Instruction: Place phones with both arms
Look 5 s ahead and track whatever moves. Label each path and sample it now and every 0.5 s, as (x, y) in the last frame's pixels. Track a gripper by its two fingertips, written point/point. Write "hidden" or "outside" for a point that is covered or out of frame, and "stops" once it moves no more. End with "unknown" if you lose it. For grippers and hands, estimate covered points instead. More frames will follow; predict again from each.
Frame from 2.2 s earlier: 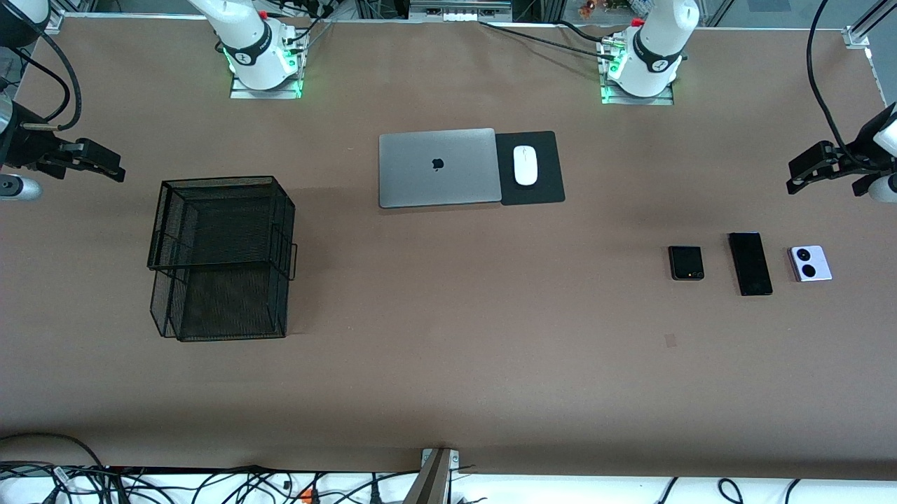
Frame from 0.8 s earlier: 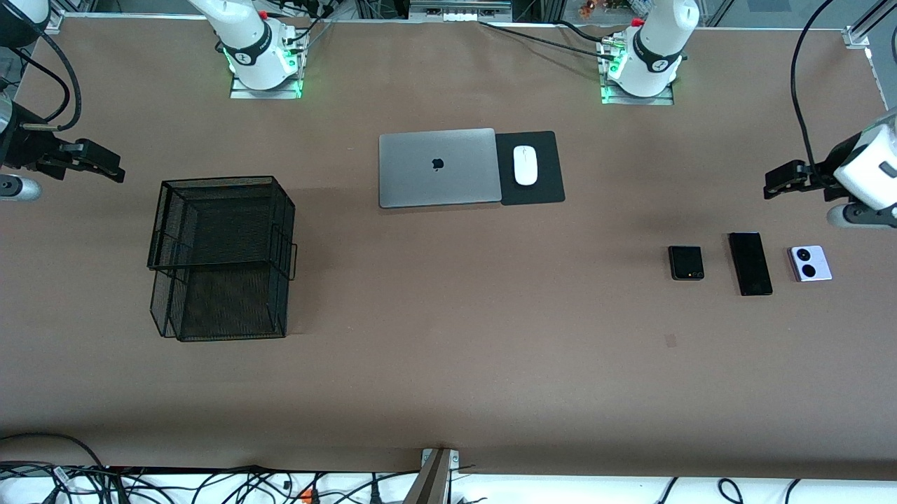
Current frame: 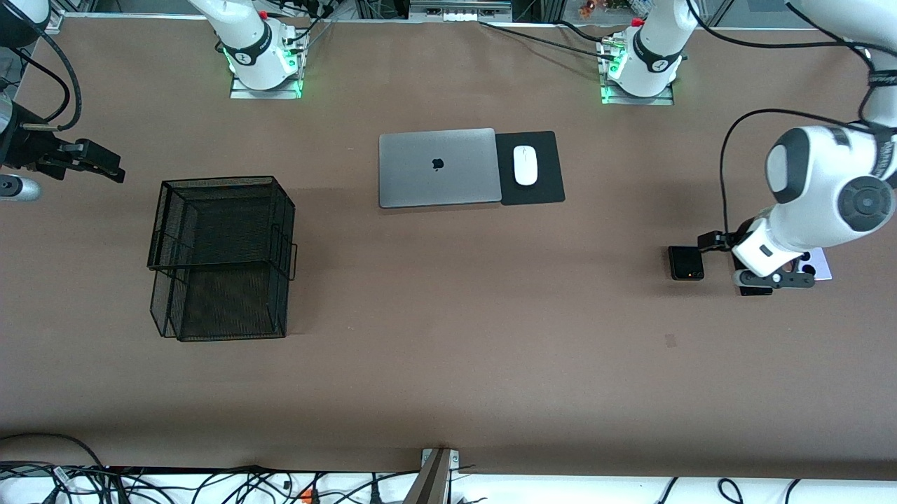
small black folded phone: (685, 262) (685, 262) (685, 262) (685, 262) (685, 262) (687, 270) (621, 282) (558, 284) (519, 281) (481, 279) (476, 279)
robot's left gripper: (703, 248)/(745, 250) (683, 268)/(721, 270) (672, 267)/(708, 268) (664, 262)/(699, 262) (669, 262)/(698, 262) (669, 266)/(699, 267) (623, 284)/(656, 286) (497, 281)/(528, 281) (461, 276)/(490, 276) (461, 277)/(498, 276) (580, 272)/(623, 266)
robot's right gripper: (66, 175)/(120, 178) (66, 175)/(120, 178) (66, 175)/(120, 178) (66, 175)/(120, 178) (66, 175)/(120, 178) (66, 175)/(120, 178) (67, 176)/(121, 179) (67, 176)/(121, 179) (70, 176)/(124, 179) (92, 189)/(145, 189) (131, 199)/(183, 201)

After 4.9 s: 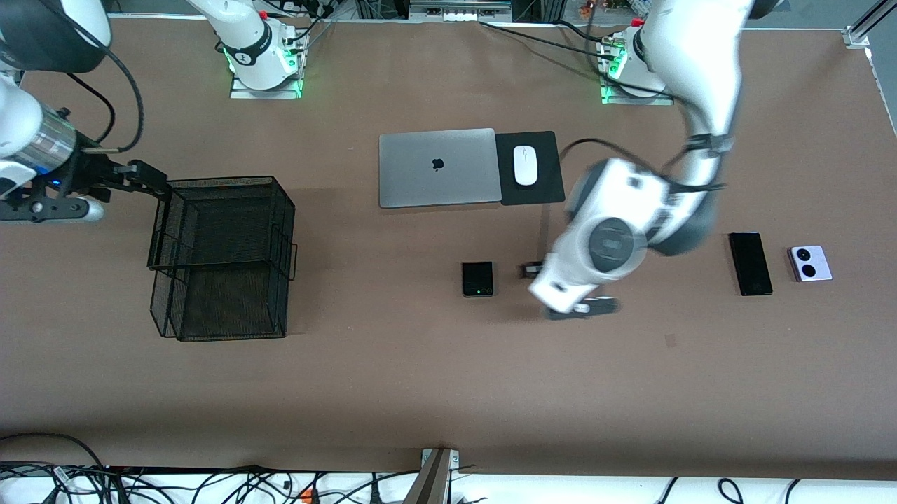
small black folded phone: (476, 279) (476, 279) (476, 279) (476, 279) (476, 279) (476, 279) (477, 280) (469, 279) (450, 275) (344, 269) (213, 235)
long black smartphone: (750, 263) (750, 263) (750, 263) (750, 263) (750, 263) (750, 263) (750, 263) (749, 262) (746, 261) (737, 265) (658, 274)
robot's left gripper: (531, 272)/(572, 267) (687, 280)/(732, 274) (752, 269)/(795, 266) (748, 267)/(786, 269) (730, 264)/(766, 267) (730, 263)/(766, 265) (732, 261)/(768, 263) (733, 261)/(761, 262) (731, 258)/(759, 259) (728, 261)/(758, 262) (642, 268)/(673, 270)
robot's right gripper: (111, 197)/(163, 197) (233, 215)/(282, 218) (394, 226)/(439, 232) (454, 238)/(494, 242) (453, 269)/(491, 271) (457, 278)/(494, 279) (461, 277)/(496, 277) (458, 282)/(488, 282) (444, 273)/(477, 273) (322, 267)/(362, 265) (193, 229)/(233, 225)

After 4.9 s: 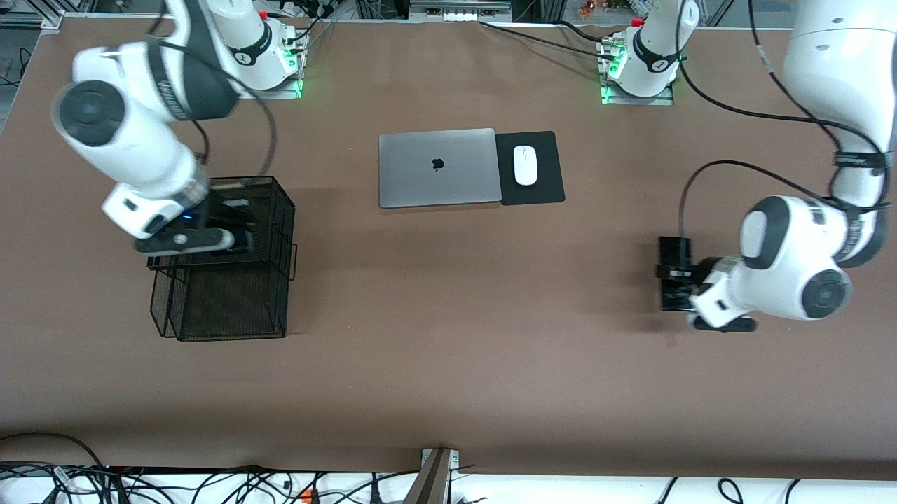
small black folded phone: (220, 237) (176, 226) (182, 227) (188, 229) stops
long black smartphone: (676, 273) (559, 280) (531, 279) (504, 279) (488, 279) stops
robot's left gripper: (658, 269)/(689, 271) (542, 275)/(573, 277) (475, 275)/(504, 277) (469, 277)/(504, 279) (543, 268)/(584, 265) (710, 266)/(754, 257) (777, 247)/(817, 237) (803, 264)/(839, 261) (796, 269)/(832, 268) (797, 267)/(833, 267) (791, 264)/(826, 264)
robot's right gripper: (207, 232)/(247, 229) (157, 222)/(193, 218) (165, 226)/(199, 223) (164, 231)/(205, 229) (142, 232)/(187, 227) (256, 236)/(302, 239) (392, 241)/(435, 248) (458, 245)/(497, 247) (467, 261)/(504, 260) (468, 269)/(505, 268) (473, 272)/(502, 270)

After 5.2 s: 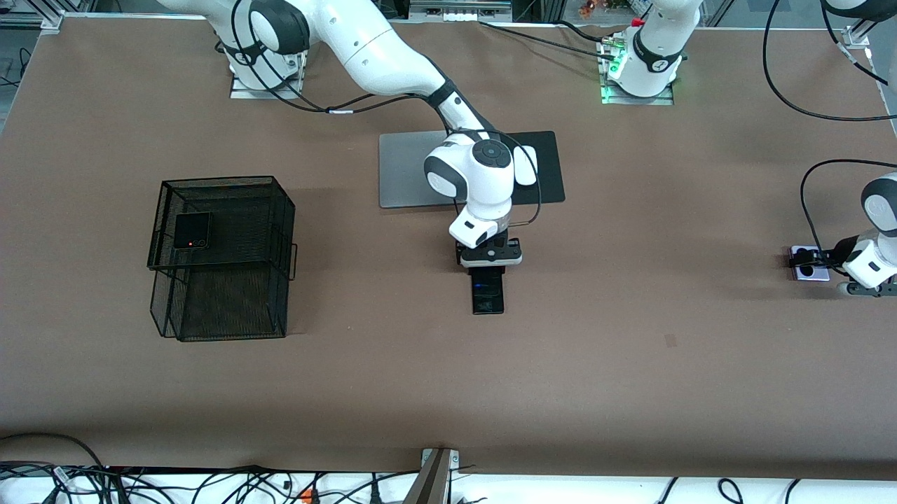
long black smartphone: (486, 281) (436, 279) (386, 278) (287, 254) (243, 223) (243, 210) (240, 224) stops
lavender folded phone: (810, 263) (811, 266) (811, 268) (750, 281) (599, 286) (502, 293) hidden (481, 284) stops
robot's left gripper: (792, 264)/(822, 265) (793, 265)/(823, 266) (794, 268)/(826, 271) (732, 284)/(768, 290) (572, 288)/(605, 297) (481, 290)/(511, 292) (466, 282)/(497, 284) (489, 284)/(528, 284) (620, 260)/(668, 265) (728, 208)/(785, 210) (749, 197)/(806, 197)
robot's right gripper: (471, 273)/(500, 272) (462, 263)/(493, 263) (376, 257)/(415, 256) (240, 237)/(279, 232) (218, 204)/(253, 200) (217, 194)/(251, 191) (218, 214)/(251, 212) (220, 217)/(253, 215) (222, 217)/(258, 215) (204, 208)/(248, 206) (280, 210)/(326, 214)

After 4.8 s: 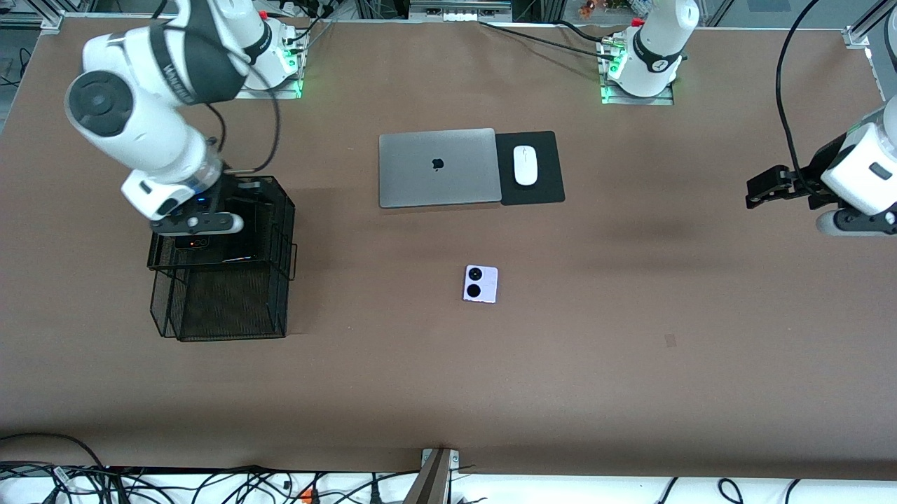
lavender folded phone: (481, 284) (481, 284) (481, 284) (481, 284) (481, 284) (481, 284) (481, 284) (479, 285) (478, 281) (440, 279) (357, 279)
robot's left gripper: (750, 203)/(808, 203) (747, 177)/(804, 177) (746, 180)/(803, 182) (747, 185)/(805, 187) (748, 183)/(805, 185) (746, 178)/(803, 181) (745, 182)/(803, 185) (742, 189)/(797, 192) stops
robot's right gripper: (223, 209)/(269, 207) (366, 223)/(410, 231) (441, 252)/(478, 267) (460, 265)/(495, 279) (461, 274)/(496, 285) (463, 279)/(499, 287) (462, 281)/(497, 289) (464, 283)/(495, 289) (462, 282)/(493, 289) (450, 270)/(486, 276) (346, 275)/(387, 277)

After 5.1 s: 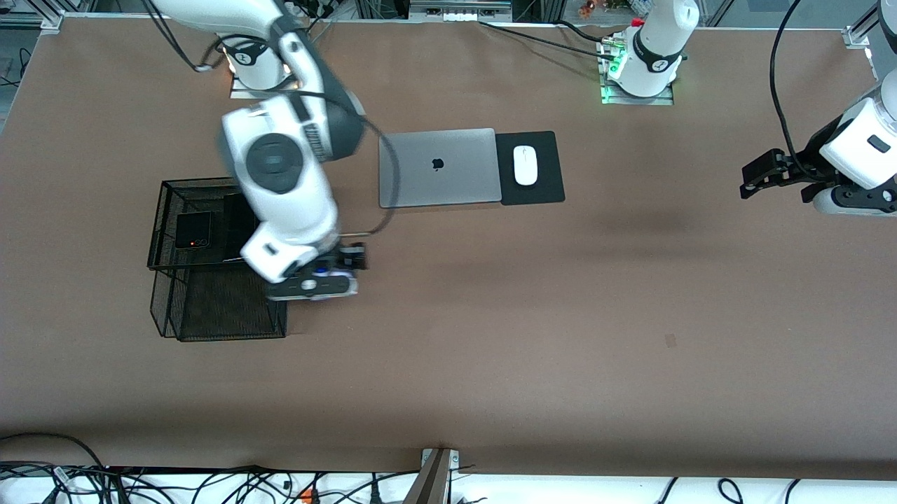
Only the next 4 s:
lavender folded phone: (334, 279) (233, 288) (215, 313) (225, 312) (235, 310) stops
robot's right gripper: (309, 276)/(351, 274) (206, 287)/(247, 275) (193, 315)/(229, 303) (213, 318)/(246, 310) (218, 310)/(250, 307) (200, 306)/(238, 303) (152, 259)/(198, 257) (90, 199)/(143, 199) (66, 183)/(118, 186)

